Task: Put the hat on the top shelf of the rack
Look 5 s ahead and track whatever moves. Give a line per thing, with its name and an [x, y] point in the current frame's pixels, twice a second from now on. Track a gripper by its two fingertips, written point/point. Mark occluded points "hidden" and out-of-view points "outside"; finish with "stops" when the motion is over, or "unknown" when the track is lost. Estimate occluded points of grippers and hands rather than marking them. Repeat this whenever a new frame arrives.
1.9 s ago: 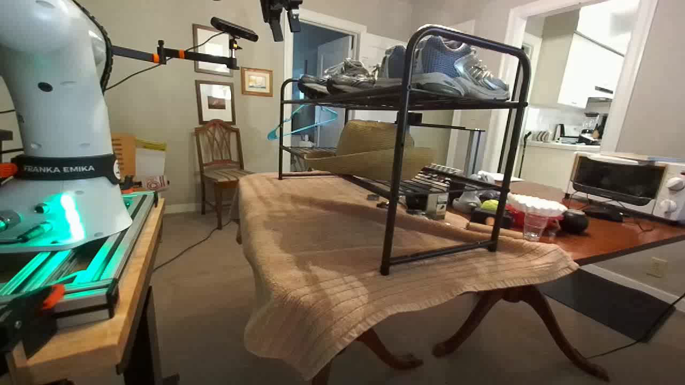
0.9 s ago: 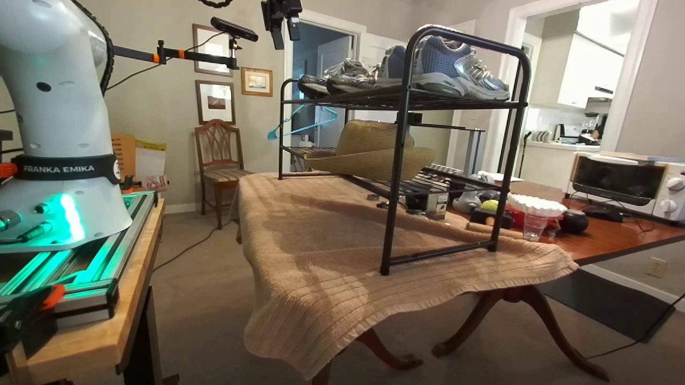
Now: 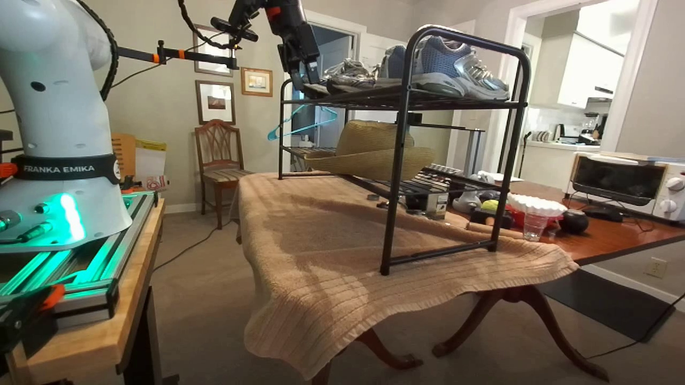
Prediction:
gripper: [315, 85]/[300, 91] [326, 105]/[310, 110] [335, 118]/[317, 121] [343, 131]/[324, 133] [344, 145]/[325, 145] [349, 157]/[331, 157] [348, 173]/[331, 170] [352, 170]/[336, 167] [354, 156]/[341, 156] [346, 157]/[337, 157] [337, 167]/[331, 165]

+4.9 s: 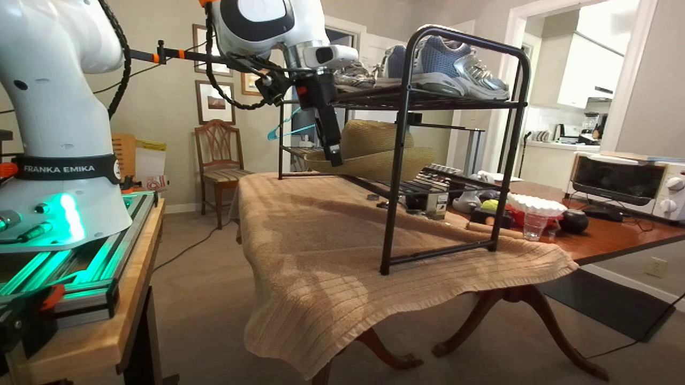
straw hat: [371, 153] [368, 153] [366, 153] [364, 153] [365, 154] [363, 151] [352, 147] [341, 143] [329, 138] [315, 131] [287, 138]
gripper: [338, 166]/[332, 164] [333, 176]/[329, 173] [329, 183]/[327, 180] [330, 181]/[328, 176] [336, 183]/[336, 181] [337, 178]/[337, 177] [334, 156]/[334, 156] [307, 147]/[307, 147] [297, 126]/[296, 126] [288, 112]/[287, 112] [272, 101]/[271, 101]

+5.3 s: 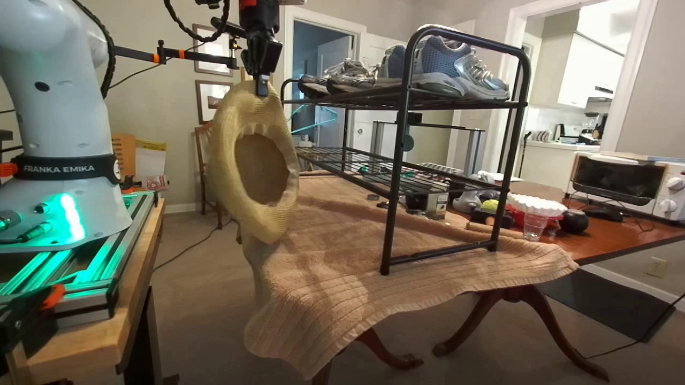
straw hat: [253, 160] [256, 151] [250, 137] [252, 124] [259, 106] [266, 90] [274, 76] [287, 71] [302, 63] [314, 61] [321, 64]
gripper: [262, 97]/[261, 97] [259, 91]/[258, 91] [251, 82]/[249, 83] [257, 73]/[256, 73] [266, 60]/[265, 61] [274, 39]/[273, 40] [292, 30]/[291, 31] [311, 30]/[310, 30] [334, 31]/[333, 31] [348, 39]/[348, 39] [355, 48]/[354, 49]

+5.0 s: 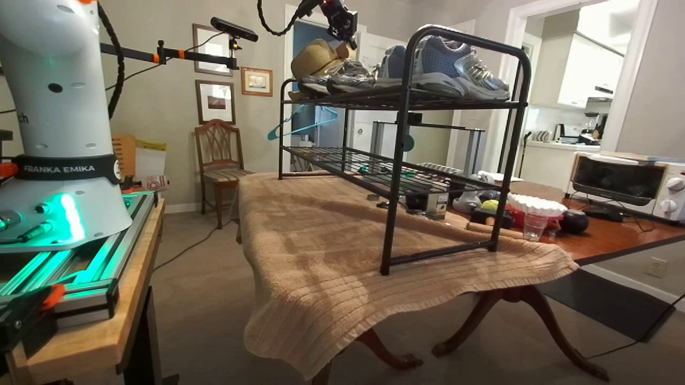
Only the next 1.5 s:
straw hat: [321, 64] [327, 69] [327, 78] [327, 78]
gripper: [355, 48]/[354, 49] [364, 52]/[360, 54] [369, 40]/[357, 48] [356, 29]/[341, 38]

